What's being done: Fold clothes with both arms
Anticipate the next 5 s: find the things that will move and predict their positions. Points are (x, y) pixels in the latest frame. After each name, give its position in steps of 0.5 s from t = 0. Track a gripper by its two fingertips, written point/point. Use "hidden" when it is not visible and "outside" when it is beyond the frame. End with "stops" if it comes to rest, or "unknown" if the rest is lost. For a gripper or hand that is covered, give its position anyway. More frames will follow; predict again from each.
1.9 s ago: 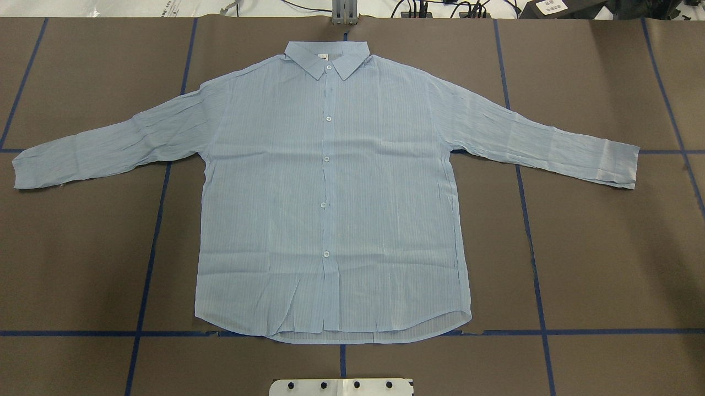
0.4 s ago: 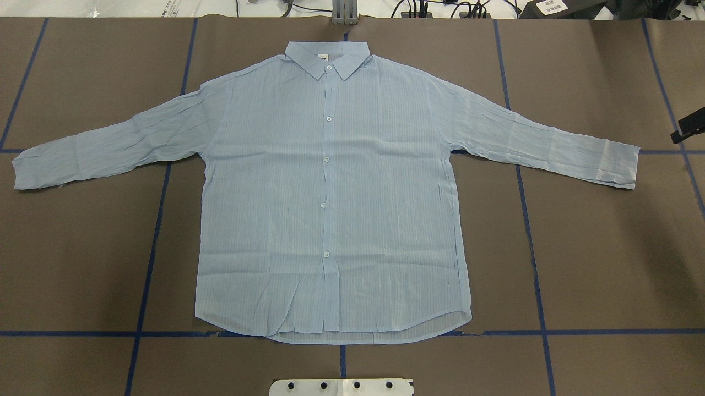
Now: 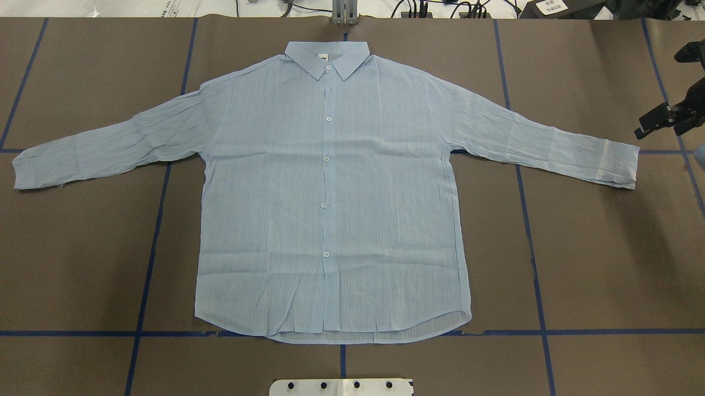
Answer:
light blue button-up shirt: (328, 189) (328, 189) (328, 189) (328, 189) (328, 189) (328, 189) (324, 190) (316, 191) (307, 192) stops
robot's right gripper: (639, 136)/(675, 132) (630, 148)/(664, 143) (624, 151)/(656, 146) (621, 151)/(650, 147) (629, 152)/(637, 150) (625, 142)/(625, 142) (596, 130)/(596, 130) (477, 132)/(477, 132) (340, 111)/(340, 111) (266, 119)/(266, 119) (254, 122)/(256, 123)

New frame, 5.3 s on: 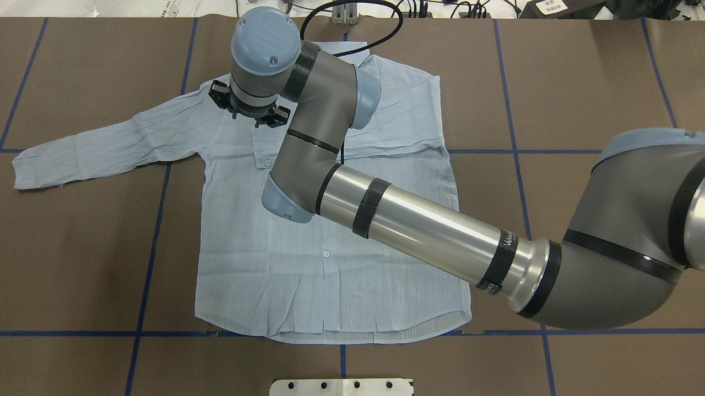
light blue button-up shirt: (302, 192) (302, 192) (302, 192) (302, 192) (302, 192) (302, 192) (302, 192) (304, 192) (317, 194) (329, 197) (332, 199)
robot's left gripper: outside outside outside/(9, 130) (1, 148)/(27, 148) (6, 156)/(28, 155) (9, 160)/(30, 160) (14, 161)/(28, 161) (38, 143)/(38, 143) (150, 116)/(150, 116) (311, 118)/(311, 118) (373, 138)/(373, 138)
robot's right gripper: (239, 116)/(256, 123) (228, 100)/(270, 119) (275, 103)/(315, 124) (298, 110)/(336, 130) (302, 112)/(340, 131) (301, 112)/(339, 131) (301, 111)/(339, 131) (308, 107)/(346, 127) (372, 103)/(409, 121) (438, 103)/(474, 119) (488, 105)/(525, 117)

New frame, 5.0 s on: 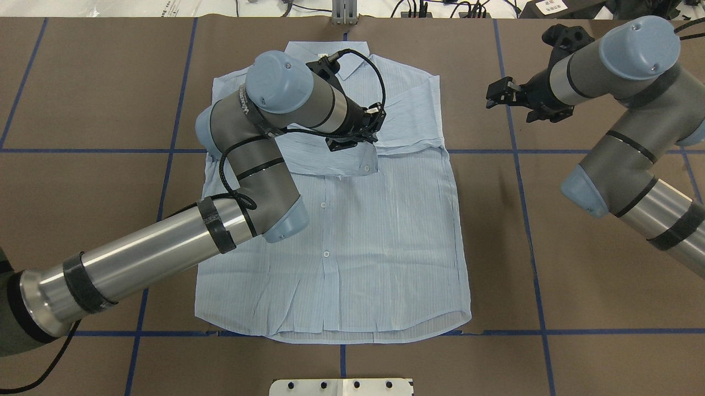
light blue button-up shirt: (332, 199) (332, 199) (332, 199) (332, 199) (332, 199) (332, 199) (333, 202) (335, 206) (338, 210) (340, 212) (342, 215)
robot's left gripper: (373, 138)/(373, 138) (376, 152)/(393, 141) (337, 160)/(364, 144) (278, 165)/(305, 154) (266, 164)/(293, 154) (265, 165)/(292, 155) (264, 166)/(291, 156) (255, 175)/(282, 164) (224, 220)/(251, 209) (207, 290)/(238, 279) (193, 323)/(226, 312)
robot's right gripper: (488, 105)/(525, 117) (497, 108)/(534, 121) (457, 149)/(492, 167) (430, 253)/(469, 271) (435, 301)/(471, 317) (443, 304)/(477, 318) (461, 306)/(467, 308) (473, 312)/(473, 312) (477, 332)/(478, 332) stops

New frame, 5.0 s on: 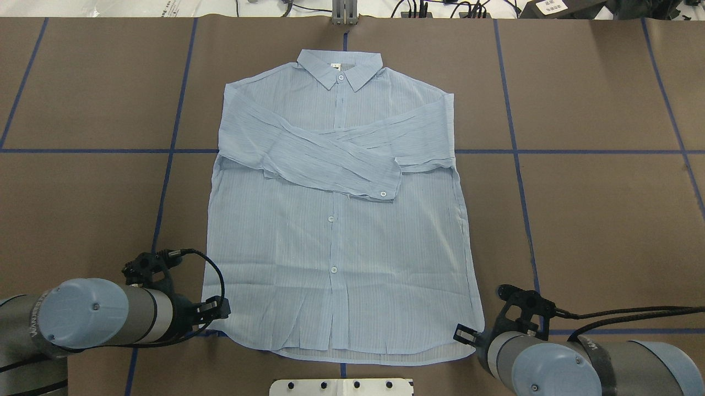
light blue button-up shirt: (342, 215) (342, 215) (342, 215) (342, 218) (343, 224) (341, 210) (339, 167) (338, 150) (338, 146) (337, 140) (337, 139)
robot's left gripper: (193, 323)/(226, 312) (191, 326)/(221, 316) (201, 324)/(214, 319) (209, 324)/(209, 324) (200, 334)/(200, 334) (203, 265)/(203, 265) (194, 164)/(194, 164) (205, 109)/(205, 109) (215, 87)/(215, 87) (222, 80)/(222, 80) (222, 81)/(222, 81)
robot's right gripper: (477, 337)/(477, 338) (477, 337)/(477, 337) (476, 337)/(476, 337) (475, 338)/(475, 338) (484, 338)/(484, 338) (478, 286)/(478, 287) (478, 211)/(478, 212) (477, 155)/(477, 156) (461, 120)/(462, 120) (449, 98)/(449, 98) (449, 93)/(449, 94)

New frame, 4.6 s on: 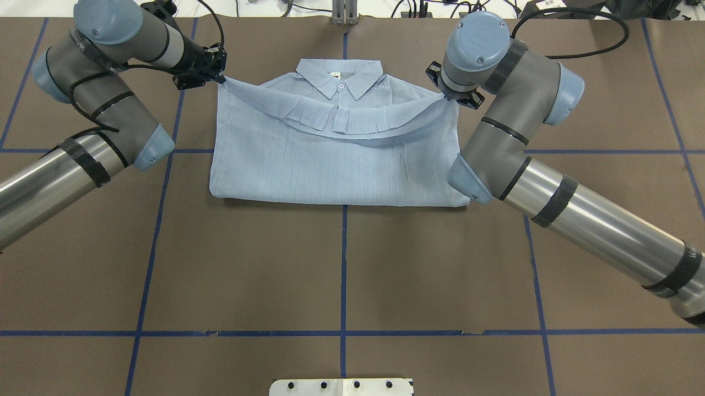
light blue button-up shirt: (337, 140) (337, 139) (337, 139) (338, 140) (338, 140) (338, 140) (338, 140) (339, 140) (343, 145) (348, 150) (390, 208)
robot's left gripper: (222, 80)/(222, 80) (221, 81)/(221, 81) (221, 82)/(221, 82) (224, 86)/(224, 86) (218, 83)/(226, 77) (203, 82)/(217, 72) (192, 78)/(206, 69) (188, 75)/(202, 66) (185, 76)/(199, 66) (186, 75)/(201, 66) (195, 78)/(209, 69)
robot's right gripper: (449, 96)/(449, 96) (449, 94)/(449, 94) (451, 97)/(451, 97) (446, 97)/(454, 102) (446, 103)/(466, 117) (466, 164)/(493, 183) (459, 183)/(486, 202) (454, 189)/(478, 205) (461, 196)/(461, 196) (470, 208)/(470, 208) (499, 310)/(499, 310)

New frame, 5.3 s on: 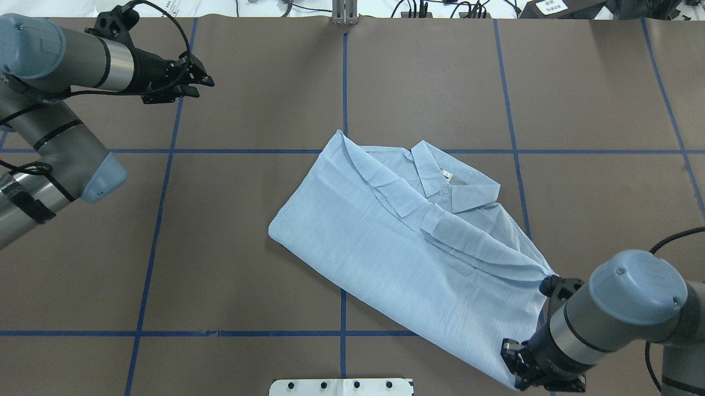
light blue button-up shirt: (416, 253) (428, 274) (430, 277) (430, 277) (430, 277) (431, 277) (419, 264) (375, 236) (344, 196) stops
robot's left gripper: (200, 94)/(214, 84) (229, 149)/(244, 136) (249, 213)/(267, 197) (269, 257)/(289, 239) (279, 267)/(299, 250) (287, 258)/(298, 249) (279, 215)/(279, 215) (274, 127)/(275, 127) (276, 81)/(276, 81) (264, 83)/(281, 74) (205, 109)/(223, 104)
robot's right gripper: (518, 382)/(519, 383) outside (491, 299)/(536, 326) (471, 209)/(511, 234) (470, 201)/(510, 224) (471, 200)/(511, 224) (471, 200)/(511, 223) (470, 200)/(510, 223) (466, 193)/(505, 217) (438, 185)/(476, 206) (393, 220)/(435, 231)

